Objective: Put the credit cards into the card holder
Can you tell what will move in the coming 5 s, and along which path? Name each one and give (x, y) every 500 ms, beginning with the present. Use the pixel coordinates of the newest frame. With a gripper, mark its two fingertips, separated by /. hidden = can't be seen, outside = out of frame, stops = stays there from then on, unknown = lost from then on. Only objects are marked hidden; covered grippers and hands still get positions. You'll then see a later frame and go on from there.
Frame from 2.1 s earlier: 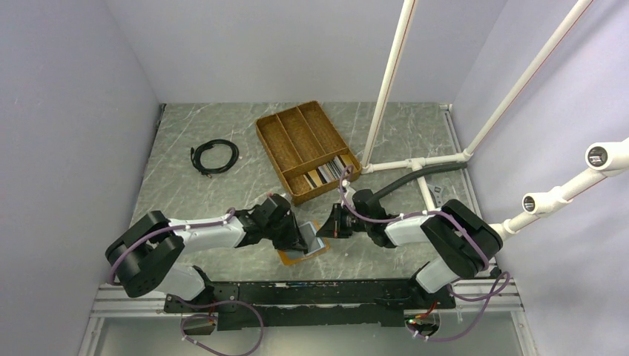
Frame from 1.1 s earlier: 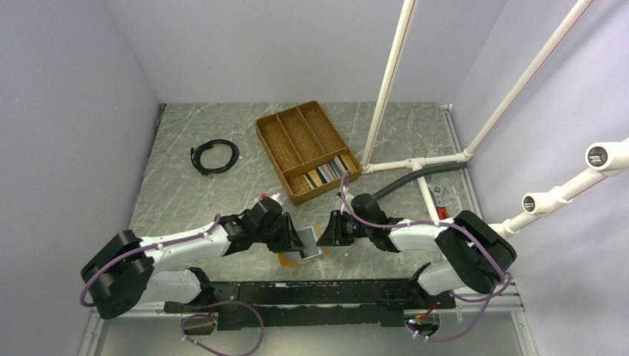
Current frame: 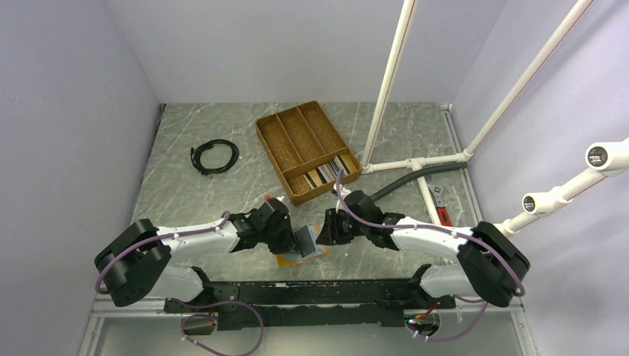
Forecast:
dark grey card: (305, 241) (307, 242) (304, 241) hidden hidden (290, 248) stops
robot's left gripper: (300, 250)/(300, 250) (301, 249)/(301, 249) (302, 250)/(302, 250) (299, 249)/(301, 249) (259, 239)/(271, 234) (273, 233)/(294, 229) (285, 232)/(304, 230) (284, 227)/(303, 224) stops
robot's right gripper: (317, 241)/(323, 239) (312, 239)/(323, 236) (309, 244)/(315, 242) (302, 252)/(309, 250) (278, 262)/(288, 253) (318, 163)/(335, 160) (328, 169)/(349, 162) (328, 168)/(341, 164) (322, 172)/(341, 166) (325, 172)/(345, 164) (331, 167)/(347, 160)

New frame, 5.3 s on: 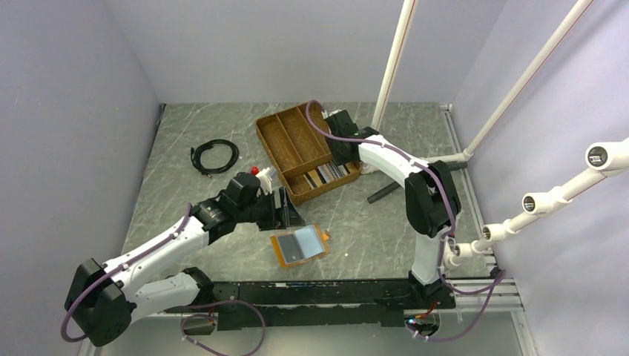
robot's left gripper: (287, 225)/(304, 222) (287, 225)/(304, 222) (287, 225)/(304, 222) (287, 225)/(304, 222) (288, 226)/(304, 222) (289, 226)/(305, 223) (289, 227)/(305, 224) (288, 222)/(303, 218) (286, 189)/(295, 177) (310, 170)/(312, 160) (315, 158)/(315, 158)
robot's right gripper: (340, 161)/(348, 158) (343, 166)/(349, 163) (344, 165)/(348, 163) (346, 163)/(348, 162) (348, 161)/(350, 160) (350, 160)/(355, 158) (349, 164)/(354, 162) (341, 158)/(341, 158) (328, 158)/(328, 158) (322, 157)/(322, 157) (319, 159)/(325, 163)

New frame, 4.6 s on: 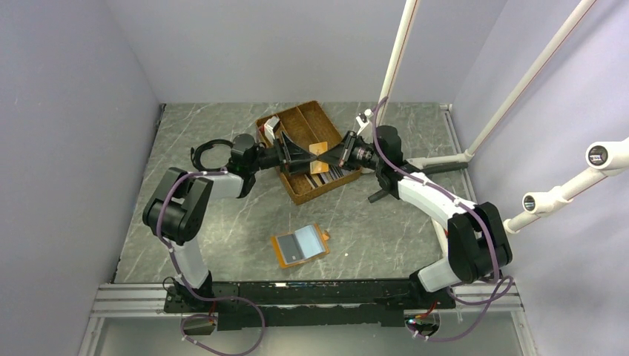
orange credit card: (318, 157) (315, 159) (314, 159) (314, 159) (314, 159) (314, 159) (314, 158) (316, 159) (325, 168) (307, 169) (296, 198)
robot's left gripper: (315, 164)/(316, 157) (313, 158)/(313, 158) (313, 158)/(313, 158) (313, 158)/(313, 158) (313, 158)/(313, 158) (313, 158)/(313, 158) (312, 157)/(312, 157) (312, 162)/(313, 158) (302, 170)/(315, 157) (291, 188)/(303, 179) (291, 200)/(292, 199)
robot's right gripper: (319, 157)/(319, 157) (322, 160)/(327, 164) (324, 161)/(326, 162) (325, 161)/(326, 161) (327, 159)/(327, 159) (325, 161)/(326, 162) (317, 162)/(318, 163) (320, 164)/(320, 164) (330, 169)/(330, 169) (311, 173)/(311, 173) (302, 201)/(302, 201)

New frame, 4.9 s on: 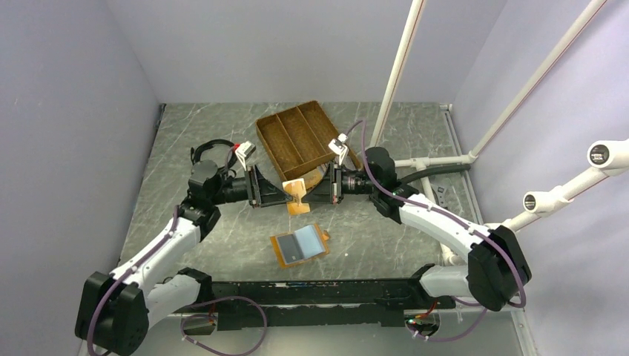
orange credit card: (296, 197) (304, 210) (312, 227) (304, 233) (301, 238) (301, 243) (303, 245) (300, 246) (299, 247) (295, 250) (292, 252)
robot's left gripper: (291, 199)/(292, 197) (288, 215)/(295, 209) (290, 238)/(290, 238) (280, 248)/(280, 248) (279, 249)/(279, 249) (279, 249)/(279, 249) (280, 249)/(280, 249) (279, 249)/(279, 249) (274, 247)/(274, 247) (275, 257)/(275, 257) (273, 257)/(273, 257)
robot's right gripper: (302, 199)/(302, 199) (309, 207)/(309, 207) (315, 230)/(315, 230) (307, 234)/(307, 234) (304, 240)/(304, 240) (305, 244)/(305, 244) (308, 247)/(308, 247) (302, 248)/(302, 248) (301, 246)/(309, 244) (294, 252)/(300, 250) (290, 254)/(298, 250)

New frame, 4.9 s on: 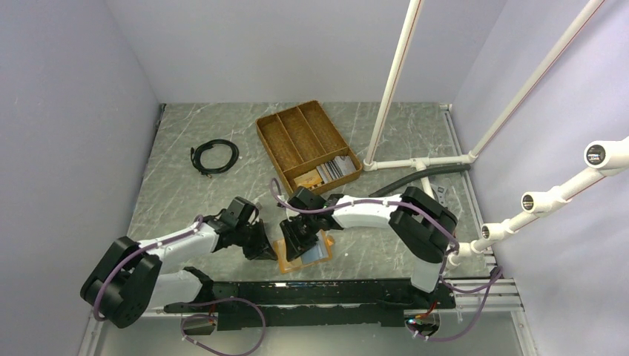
robot's left gripper: (276, 257)/(276, 257) (275, 251)/(275, 251) (276, 253)/(276, 253) (282, 239)/(282, 239) (289, 249)/(289, 249) (290, 249)/(290, 249) (289, 248)/(289, 248) (289, 233)/(294, 231) stops
robot's right gripper: (288, 259)/(293, 256) (292, 247)/(301, 242) (286, 248)/(295, 244) (299, 242)/(304, 239) (309, 246)/(319, 242) (309, 247)/(315, 245) (319, 238)/(319, 238) (323, 181)/(339, 176) (337, 163)/(345, 160) (341, 164)/(348, 162) (343, 162)/(350, 160)

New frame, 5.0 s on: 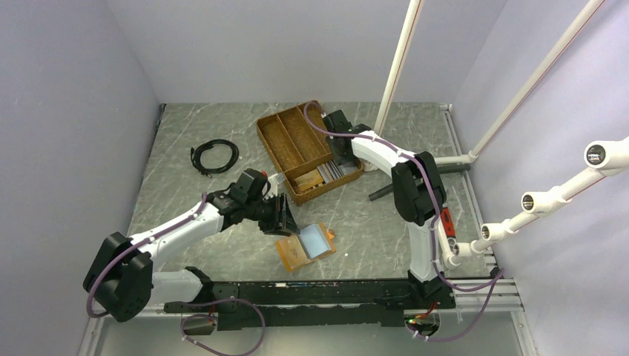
silver card with black stripe: hidden hidden hidden hidden hidden hidden hidden hidden hidden (313, 181) (301, 191)
robot's left gripper: (291, 233)/(299, 231) (291, 233)/(300, 231) (291, 233)/(300, 231) (291, 232)/(300, 230) (291, 232)/(299, 230) (292, 232)/(299, 230) (292, 232)/(300, 230) (292, 232)/(300, 230) (292, 233)/(300, 231) (283, 210)/(293, 205) (292, 205)/(294, 200)
robot's right gripper: (343, 162)/(350, 160) (349, 159)/(354, 157) (352, 157)/(356, 155) (349, 162)/(353, 160) (358, 157)/(363, 154) (357, 158)/(361, 156) (355, 160)/(360, 157) (351, 165)/(355, 163) (356, 166)/(356, 166) (329, 171)/(329, 171) (303, 203)/(303, 203)

